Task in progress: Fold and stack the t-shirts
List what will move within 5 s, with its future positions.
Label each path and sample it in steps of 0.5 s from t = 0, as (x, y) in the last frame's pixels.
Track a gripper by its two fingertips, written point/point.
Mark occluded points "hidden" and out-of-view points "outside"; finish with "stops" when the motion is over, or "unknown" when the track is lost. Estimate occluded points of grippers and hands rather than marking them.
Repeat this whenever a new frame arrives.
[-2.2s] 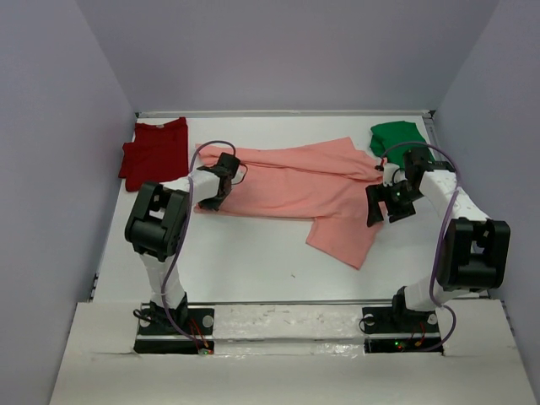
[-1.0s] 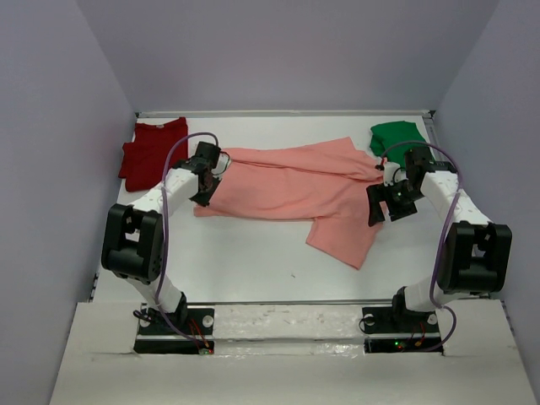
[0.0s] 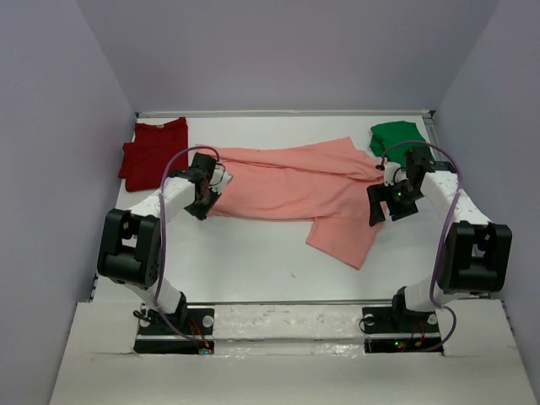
robot's right gripper: (370, 224)/(391, 220) (370, 224)/(391, 220) (369, 225)/(390, 221) (369, 226)/(389, 222) (369, 222)/(390, 218) (369, 221)/(390, 217) (369, 222)/(390, 220) (367, 223)/(387, 222) (370, 224)/(388, 223) (370, 230)/(386, 229) (370, 233)/(387, 232)

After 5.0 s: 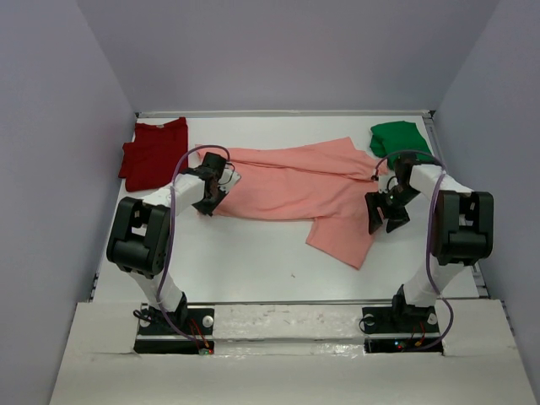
pink t-shirt: (301, 190) (301, 190) (301, 190) (301, 190) (305, 188) (279, 151) (278, 160) (284, 156) (294, 106) (293, 137) (290, 161)
robot's left gripper: (203, 212)/(203, 212) (203, 212)/(203, 212) (206, 211)/(206, 211) (205, 211)/(205, 211) (202, 192)/(202, 192) (148, 108)/(148, 108) (128, 111)/(128, 111) (155, 93)/(155, 93) (163, 53)/(163, 53) (113, 68)/(113, 68) (123, 125)/(123, 125)
robot's right gripper: (370, 233)/(387, 232) (371, 241)/(386, 240) (370, 232)/(385, 232) (377, 223)/(377, 223) (384, 206)/(384, 206) (421, 133)/(421, 133) (436, 122)/(436, 122) (413, 98)/(413, 98) (407, 69)/(407, 69) (439, 64)/(439, 64) (434, 116)/(434, 116)

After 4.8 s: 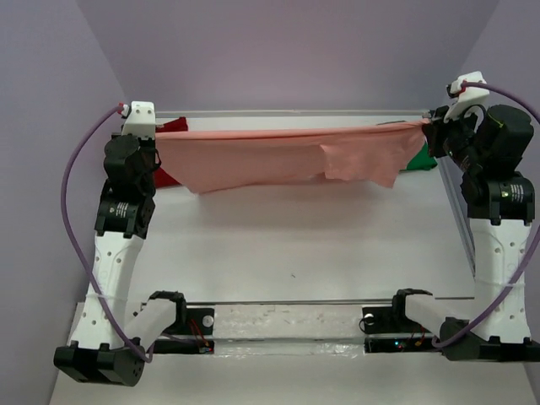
pink t-shirt: (293, 157) (286, 167) (293, 128) (317, 112) (307, 162) (284, 208) (293, 196) (304, 181) (315, 166) (321, 197) (325, 213)
robot's left gripper: (132, 139)/(132, 139) (129, 96)/(129, 96) (160, 74)/(160, 74) (139, 94)/(139, 94) (138, 160)/(138, 160) (142, 142)/(142, 142) (169, 100)/(169, 100) (149, 65)/(149, 65) (149, 155)/(164, 158) (137, 144)/(172, 152) (197, 171)/(220, 180)
robot's right gripper: (430, 123)/(430, 123) (421, 103)/(421, 103) (403, 85)/(403, 85) (422, 88)/(422, 88) (431, 151)/(431, 151) (422, 136)/(422, 136) (396, 112)/(396, 112) (418, 72)/(418, 72) (430, 140)/(438, 138) (413, 149)/(449, 143) (375, 179)/(401, 174)

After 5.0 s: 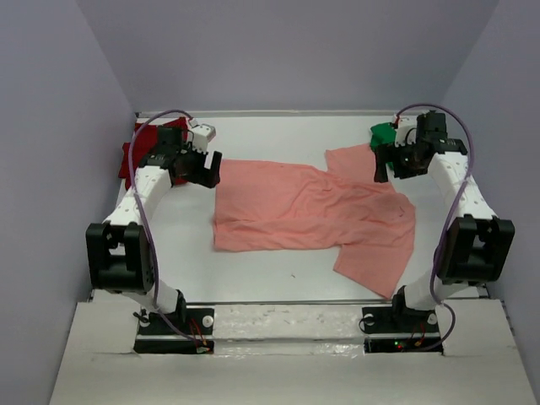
pink t-shirt: (325, 213) (325, 213) (325, 213) (318, 212) (312, 211) (310, 208) (315, 203) stops
robot's left gripper: (197, 171)/(220, 180) (246, 178)/(263, 190) (244, 184)/(262, 195) (232, 173)/(253, 184) (209, 164)/(231, 173) (200, 164)/(223, 172) (191, 156)/(215, 163) (198, 156)/(222, 163) (231, 159)/(251, 166) (237, 163)/(256, 170) (220, 155)/(241, 161)
robot's right gripper: (375, 179)/(401, 174) (365, 170)/(387, 166) (362, 180)/(383, 177) (358, 186)/(377, 182) (343, 177)/(361, 171) (340, 167)/(358, 161) (346, 153)/(367, 148) (348, 138)/(370, 130) (359, 119)/(384, 110) (357, 148)/(381, 139) (358, 161)/(382, 152)

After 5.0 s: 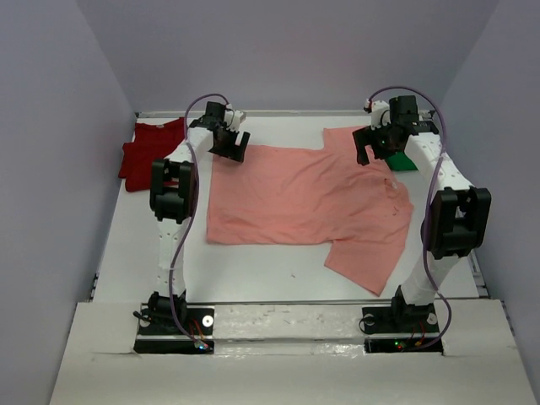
pink t-shirt: (317, 201) (311, 199) (302, 195) (296, 192) stops
robot's left gripper: (222, 155)/(242, 161) (211, 155)/(232, 161) (201, 146)/(223, 152) (197, 146)/(220, 152) (196, 144)/(218, 151) (189, 134)/(213, 142) (187, 134)/(212, 142) (186, 143)/(211, 150) (178, 134)/(205, 140) (180, 204)/(205, 214) (179, 217)/(203, 227)
robot's right gripper: (358, 161)/(382, 152) (359, 165)/(382, 156) (354, 169)/(376, 160) (334, 168)/(351, 163) (334, 165)/(351, 160) (334, 166)/(351, 160) (335, 157)/(353, 150) (333, 151)/(351, 144) (347, 137)/(367, 125) (368, 201)/(393, 190) (376, 210)/(403, 200)

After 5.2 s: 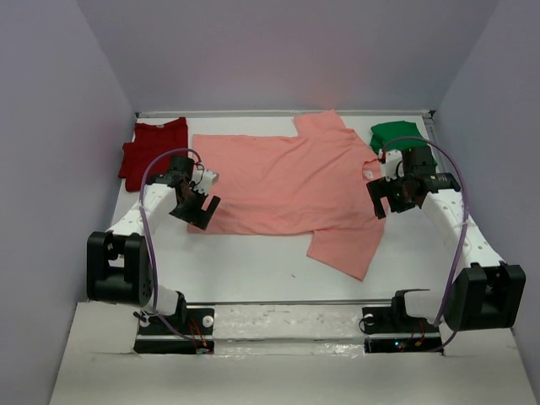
pink t-shirt: (296, 188) (296, 188) (296, 188) (296, 188) (296, 188) (296, 188) (296, 188) (296, 188) (297, 187) (299, 180) (301, 175)
robot's left gripper: (182, 217)/(205, 228) (189, 223)/(209, 233) (193, 222)/(200, 226) (193, 219)/(193, 219) (193, 219)/(193, 219) (193, 219)/(193, 219) (193, 217)/(193, 217) (192, 218)/(192, 218) (192, 218)/(192, 218) (185, 202)/(185, 202) (178, 190)/(178, 190)
robot's right gripper: (376, 213)/(403, 203) (376, 217)/(403, 207) (377, 220)/(403, 210) (379, 227)/(402, 218) (370, 229)/(383, 224) (371, 235)/(385, 232) (370, 229)/(384, 226) (373, 232)/(387, 229) (382, 230)/(382, 230) (389, 217)/(389, 217) (395, 201)/(395, 201)

